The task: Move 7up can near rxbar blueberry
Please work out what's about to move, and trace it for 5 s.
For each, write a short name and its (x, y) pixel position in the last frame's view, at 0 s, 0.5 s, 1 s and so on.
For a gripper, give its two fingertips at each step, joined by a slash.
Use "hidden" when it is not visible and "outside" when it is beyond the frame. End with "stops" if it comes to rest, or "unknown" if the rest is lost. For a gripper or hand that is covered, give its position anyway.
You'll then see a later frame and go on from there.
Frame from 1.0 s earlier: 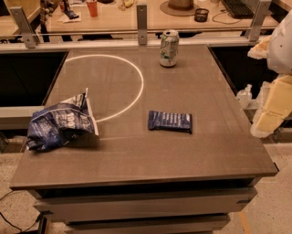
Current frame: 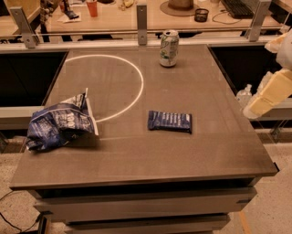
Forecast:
robot gripper: (247, 113)/(266, 47) (242, 101)/(271, 43) (240, 87)/(268, 37) (228, 77)/(260, 35) (218, 70)/(249, 36) (212, 68)/(240, 38) (208, 67)/(238, 42) (202, 67)/(234, 47) (193, 69)/(223, 49) (185, 69)/(210, 48) (176, 67)/(199, 47)

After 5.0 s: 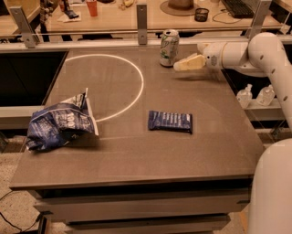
7up soda can: (169, 48) (169, 48) (169, 48) (169, 48) (169, 48) (172, 48) (178, 46) (183, 47) (187, 55) (185, 67) (183, 78)
robot gripper: (176, 67)/(199, 47) (169, 65)/(191, 45) (162, 64)/(184, 43) (157, 62)/(174, 45) (156, 58)/(164, 47) (161, 57)/(166, 47) (167, 55)/(171, 45) (171, 56)/(176, 46) (174, 65)/(179, 54) (172, 77)/(178, 65) (170, 88)/(175, 75)

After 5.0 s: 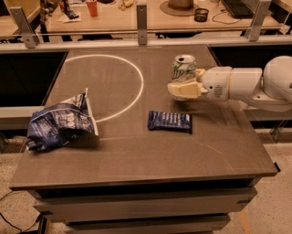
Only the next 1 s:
7up soda can: (183, 78) (182, 83) (182, 89)
robot gripper: (170, 88)/(175, 75) (169, 93)/(175, 81) (169, 99)/(174, 86)

